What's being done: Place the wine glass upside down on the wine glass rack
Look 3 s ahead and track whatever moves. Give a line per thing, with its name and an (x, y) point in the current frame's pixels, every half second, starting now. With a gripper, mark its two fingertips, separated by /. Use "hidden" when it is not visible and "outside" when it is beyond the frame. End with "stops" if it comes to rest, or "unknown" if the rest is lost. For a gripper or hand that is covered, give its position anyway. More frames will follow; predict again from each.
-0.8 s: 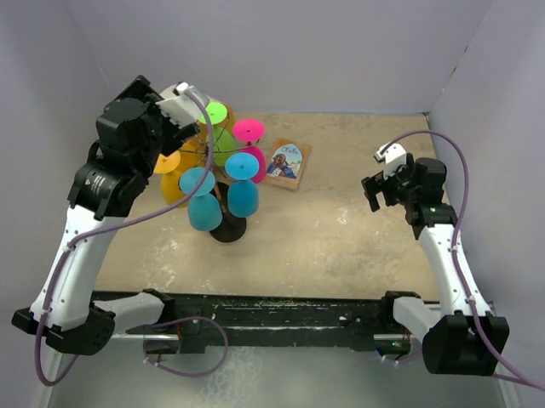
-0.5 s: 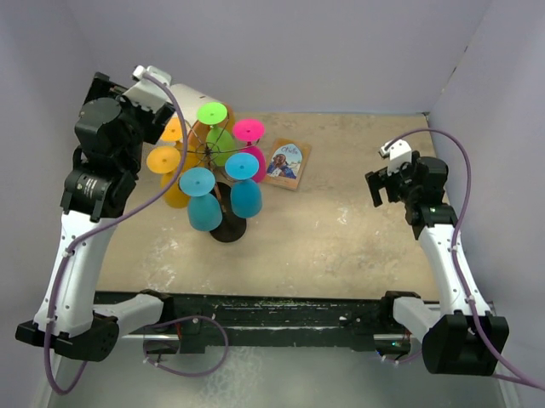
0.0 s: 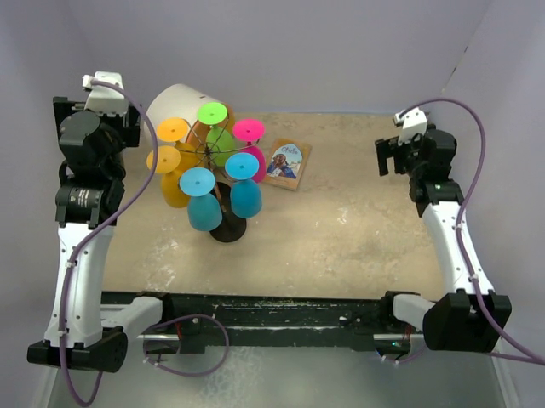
robot's left gripper: (73, 114)/(120, 117) (88, 128)/(132, 128) (101, 136)/(145, 140) (100, 135)/(144, 140) (97, 142)/(142, 144) (93, 145)/(138, 146) (94, 145)/(138, 146)
robot's right gripper: (381, 156)/(414, 146) (388, 131)/(425, 122) (404, 131)/(447, 123) (413, 129)/(458, 121) (419, 130)/(465, 125) (415, 133)/(460, 127) (413, 136)/(457, 128)

